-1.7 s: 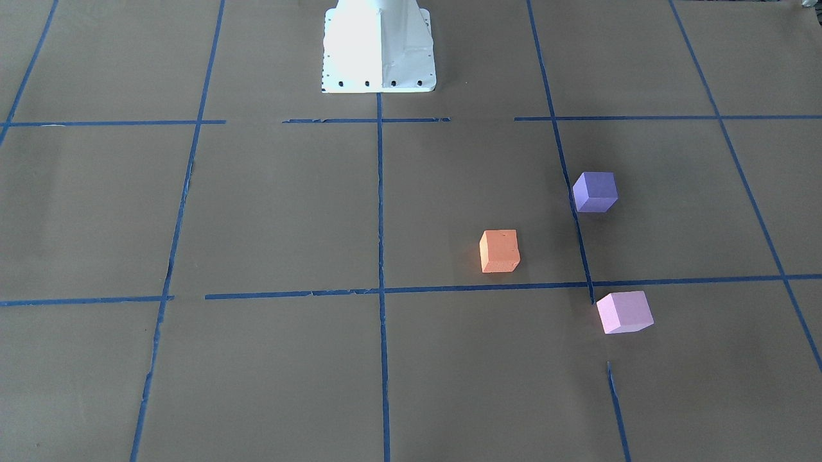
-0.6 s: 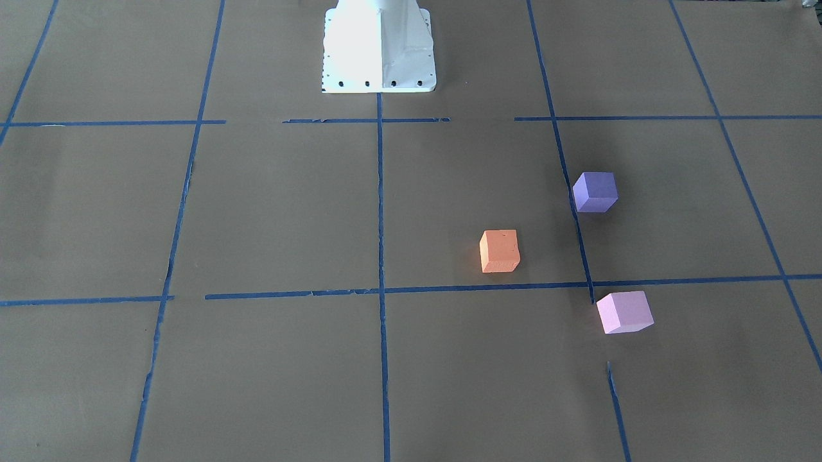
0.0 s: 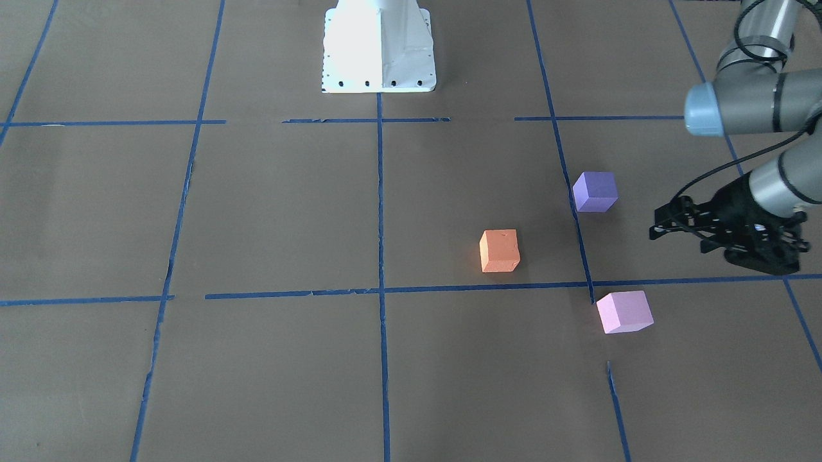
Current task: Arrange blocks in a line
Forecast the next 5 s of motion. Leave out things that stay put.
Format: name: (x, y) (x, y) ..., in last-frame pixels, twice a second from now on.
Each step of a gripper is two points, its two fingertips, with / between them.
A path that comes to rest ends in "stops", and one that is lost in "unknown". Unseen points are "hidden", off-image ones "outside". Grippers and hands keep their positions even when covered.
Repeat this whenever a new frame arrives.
orange block: (500, 250) (500, 250) (500, 250) (500, 250) (500, 250) (500, 250) (500, 249) (544, 243) (601, 236) (626, 236) (622, 242)
robot's left gripper: (699, 250)/(651, 236) (552, 246)/(503, 235) (526, 244)/(479, 238) (521, 243)/(475, 240) (521, 248)/(476, 245) (521, 255)/(480, 253) (511, 254)/(484, 252) (564, 245)/(536, 243) (634, 235)/(608, 232) (636, 248)/(610, 245) (633, 259)/(608, 256)

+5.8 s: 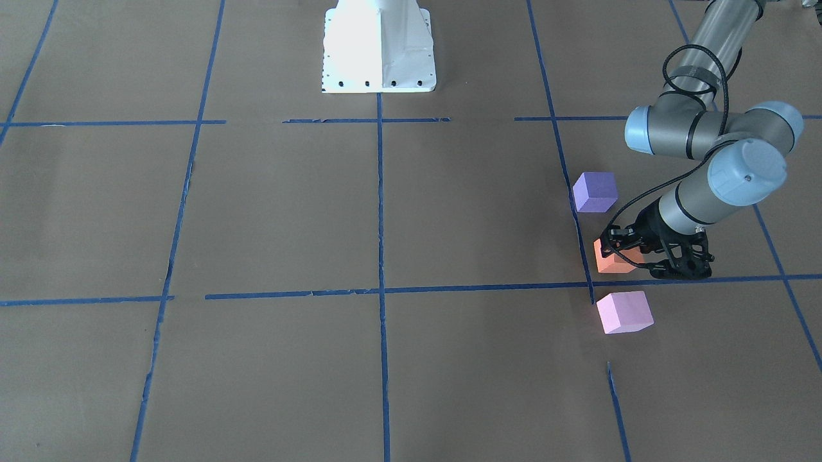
robot's left gripper: (627, 258)/(603, 256) (621, 256)/(597, 254) (617, 254)/(594, 252) (629, 253)/(588, 249) (650, 242)/(605, 237) (701, 229)/(650, 224) (710, 231)/(658, 223) (765, 234)/(711, 221) outside/(810, 217) outside outside

